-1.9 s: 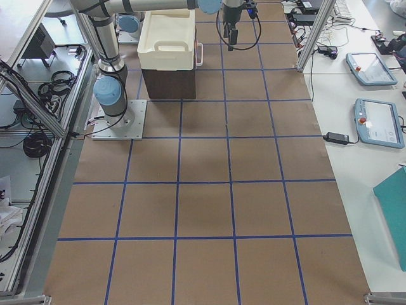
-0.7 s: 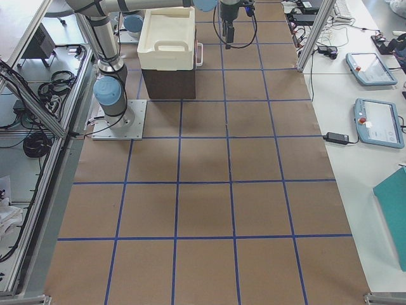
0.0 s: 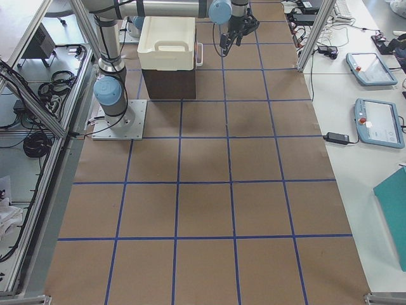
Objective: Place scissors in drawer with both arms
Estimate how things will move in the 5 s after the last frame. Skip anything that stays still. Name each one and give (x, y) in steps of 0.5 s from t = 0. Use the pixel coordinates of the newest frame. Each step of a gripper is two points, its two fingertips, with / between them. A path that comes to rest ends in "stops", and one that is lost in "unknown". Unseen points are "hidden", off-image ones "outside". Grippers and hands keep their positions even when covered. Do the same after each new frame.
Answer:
robot's left gripper: outside outside outside (233, 3)/(222, 3) (233, 5)/(223, 6) (231, 7)/(221, 8) (231, 8)/(221, 9) (231, 9)/(222, 9) (229, 10)/(224, 10) (229, 9)/(225, 9) (231, 6)/(226, 7)
robot's right gripper: (237, 46)/(225, 54) (236, 49)/(221, 53) (231, 51)/(216, 52) (226, 54)/(211, 51) (221, 57)/(206, 53) (216, 59)/(202, 54) (214, 61)/(201, 55) (213, 62)/(200, 56) (212, 63)/(199, 56) (211, 65)/(198, 58) (219, 63)/(205, 59)

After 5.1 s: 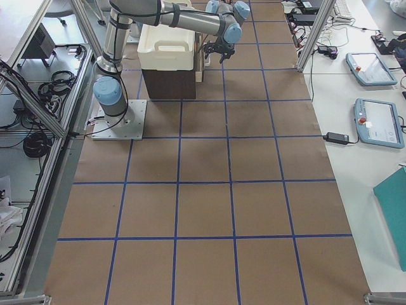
wooden drawer with white handle: (187, 57) (190, 57) (194, 57) (198, 58) (202, 58) (204, 58) (207, 59) (209, 59) stops
robot's left gripper: (231, 5)/(227, 6) outside outside outside outside outside stops
robot's right gripper: (220, 63)/(206, 59) (225, 62)/(211, 59) (228, 60)/(214, 58) (231, 60)/(217, 59) (235, 59)/(221, 59) (238, 60)/(225, 61) (242, 59)/(228, 60) (244, 60)/(230, 61) (246, 61)/(232, 62) (248, 60)/(234, 61) (248, 56)/(234, 58)

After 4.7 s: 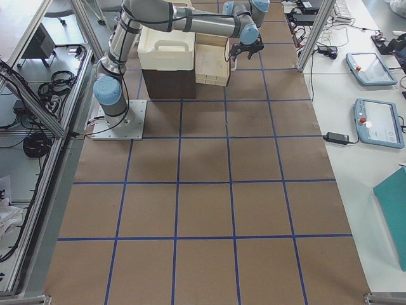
orange-handled scissors: hidden hidden hidden hidden hidden (217, 38) (215, 41) (212, 45) (210, 48) (209, 50) (208, 51)
robot's left gripper: outside outside (224, 5)/(219, 5) (222, 17)/(216, 17) (223, 29)/(218, 30) (221, 38)/(215, 38) (217, 42)/(212, 42) (216, 45)/(210, 45) (214, 48)/(208, 48) (212, 50)/(207, 50) (211, 52)/(205, 51)
robot's right gripper: (248, 59)/(234, 61) (248, 52)/(233, 54) (248, 48)/(236, 55) (241, 45)/(236, 54) (236, 42)/(237, 53) (234, 42)/(236, 54) (233, 42)/(235, 54) (231, 41)/(233, 53) (230, 36)/(233, 49) (228, 39)/(230, 52) (227, 39)/(230, 52)

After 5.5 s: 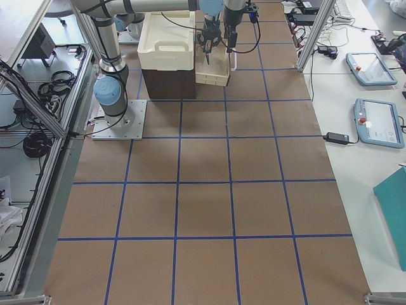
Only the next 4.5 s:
robot's left gripper: (210, 52)/(205, 51) (213, 51)/(202, 50) (215, 46)/(202, 45) (221, 23)/(208, 25) outside outside stops

